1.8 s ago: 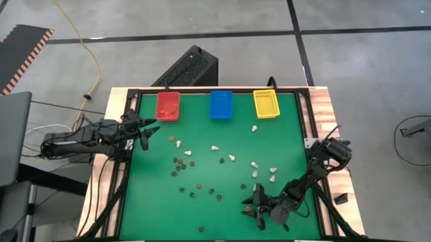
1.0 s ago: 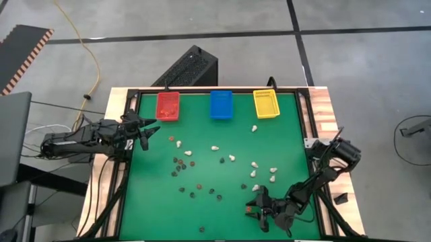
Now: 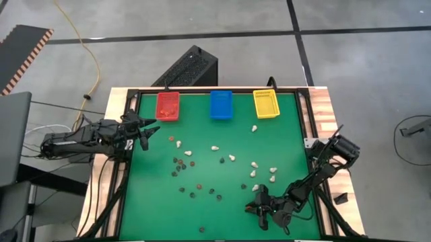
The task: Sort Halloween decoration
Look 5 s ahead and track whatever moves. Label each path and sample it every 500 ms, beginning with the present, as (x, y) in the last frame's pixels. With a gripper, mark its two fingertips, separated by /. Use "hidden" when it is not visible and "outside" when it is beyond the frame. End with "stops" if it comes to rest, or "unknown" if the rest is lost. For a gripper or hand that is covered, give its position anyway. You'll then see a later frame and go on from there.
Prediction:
small orange pumpkin: (249, 208) (246, 205) (234, 178) (218, 154) (196, 136) (178, 124) (173, 112) stops
robot's right gripper: (248, 212)/(249, 208) (241, 207)/(241, 203) (230, 182)/(231, 178) (218, 150)/(219, 147) (189, 138)/(190, 134) (170, 122)/(172, 119) (170, 109)/(172, 106) (169, 109)/(173, 103) (183, 104)/(185, 96) (250, 101)/(252, 94) (281, 117)/(284, 113)

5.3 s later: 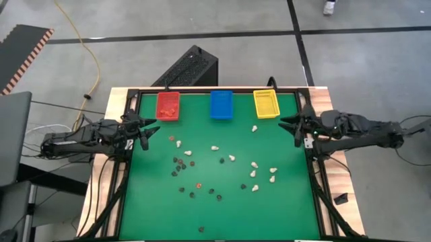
small orange pumpkin: (192, 163) (192, 163) (192, 163) (192, 163) (192, 163) (192, 163) (192, 163) (191, 163) (191, 163) (191, 161) (190, 147)
robot's right gripper: (275, 126)/(277, 121) (262, 148)/(262, 142) (235, 163)/(235, 155) (210, 170)/(210, 160) (190, 170)/(191, 161) (190, 168)/(190, 159) (189, 169)/(190, 161) (189, 167)/(190, 163) (188, 166)/(189, 162) (186, 165)/(187, 160) (185, 155)/(186, 150)

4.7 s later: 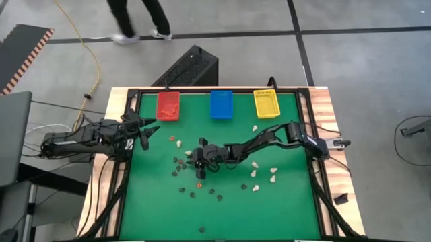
small orange pumpkin: (191, 160) (189, 139) (187, 118) (181, 105) (173, 103) (171, 102) (169, 102) (170, 104) stops
robot's right gripper: (186, 163)/(187, 158) (184, 146)/(185, 141) (182, 118)/(184, 114) (179, 104)/(181, 100) (166, 104)/(169, 101) (165, 105)/(168, 101) (165, 104)/(170, 98) (162, 103)/(166, 97) (182, 102)/(184, 93) (235, 91)/(239, 80) (277, 107)/(283, 97)

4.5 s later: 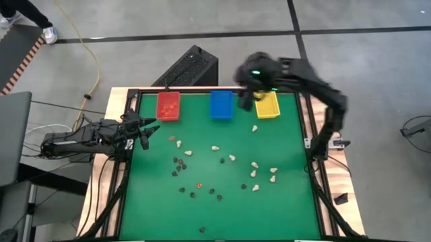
robot's right gripper: (235, 91)/(239, 80) (277, 107)/(283, 97) (253, 137)/(257, 127) (236, 160)/(237, 149) (215, 173)/(216, 164) (202, 188)/(201, 177) (199, 189)/(197, 178) (194, 191)/(192, 181) (197, 191)/(194, 180) stops

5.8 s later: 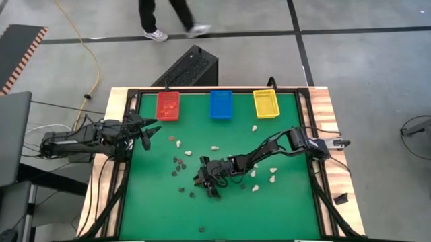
small orange pumpkin: (197, 182) (192, 163) (187, 144) (181, 125) (182, 106) (173, 105) (168, 106) (170, 109) stops
robot's right gripper: (196, 186)/(195, 182) (194, 181)/(193, 176) (184, 158)/(184, 153) (178, 126)/(179, 122) (179, 107)/(181, 103) (169, 104)/(171, 101) (166, 108)/(169, 105) (166, 111)/(171, 104) (181, 111)/(183, 102) (246, 113)/(249, 102) (268, 128)/(273, 119)

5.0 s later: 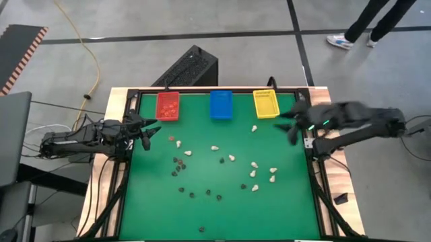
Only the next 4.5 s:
small white ghost: (188, 153) (188, 153) (188, 153) (188, 153) hidden hidden hidden (193, 136) stops
robot's right gripper: (268, 128)/(273, 119) (230, 156)/(233, 145) (192, 165)/(194, 154) (176, 168)/(177, 157) (179, 162)/(181, 152) (180, 164)/(182, 155) (178, 167)/(180, 157) (179, 164)/(181, 156) (180, 162)/(181, 158) (177, 160)/(178, 156)

